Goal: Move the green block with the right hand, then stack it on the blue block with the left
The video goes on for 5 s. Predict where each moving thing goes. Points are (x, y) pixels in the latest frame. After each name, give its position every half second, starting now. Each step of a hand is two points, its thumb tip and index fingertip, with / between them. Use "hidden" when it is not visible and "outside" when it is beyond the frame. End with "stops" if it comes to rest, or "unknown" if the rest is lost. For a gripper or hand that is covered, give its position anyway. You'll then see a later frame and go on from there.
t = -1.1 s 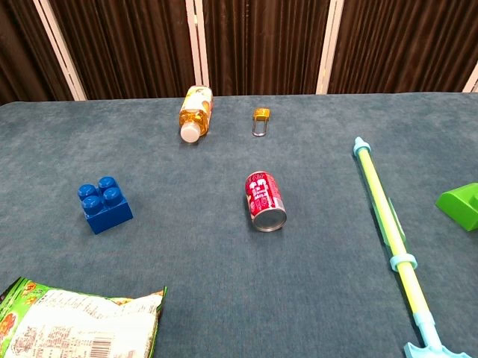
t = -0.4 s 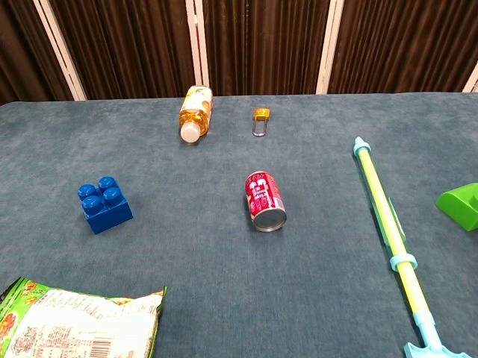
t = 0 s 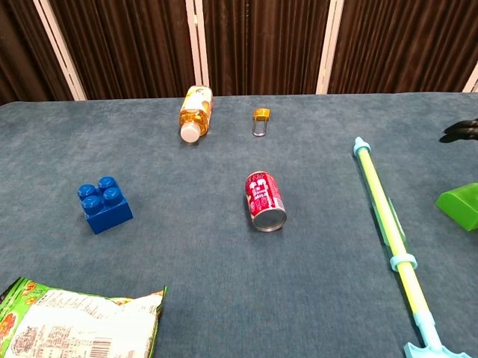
green toy block: (465, 206) (463, 202) (453, 183) (382, 192) (276, 272) (252, 267) (236, 283) stops
left robot hand: outside outside outside outside outside outside outside outside (121, 259)/(179, 163) (165, 294)/(216, 203) (200, 314)/(246, 227)
right robot hand: (477, 177)/(441, 140) (476, 199)/(418, 168) (463, 199)/(430, 177) (397, 216)/(353, 199) (302, 292)/(235, 289) (279, 280)/(199, 293) (356, 211)/(248, 190) outside outside outside outside

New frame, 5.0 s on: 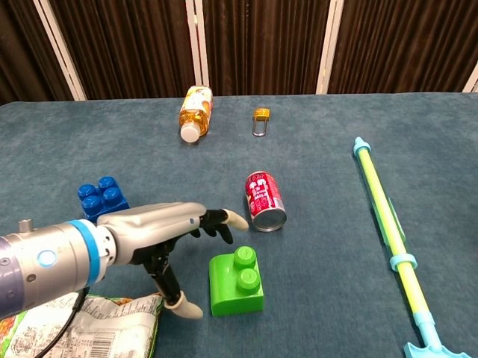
green toy block: (236, 283) (236, 288) (238, 270) (170, 192) (71, 160) (77, 173) (94, 180) (98, 185) (101, 187) stops
left robot hand: (200, 314)/(246, 227) (223, 318)/(259, 254) (229, 298)/(257, 239) (161, 217)/(190, 165) (62, 177)/(86, 136) (66, 188)/(93, 149) (85, 194)/(108, 157) (90, 198)/(111, 163) (95, 200)/(115, 165) (78, 195)/(104, 141) outside

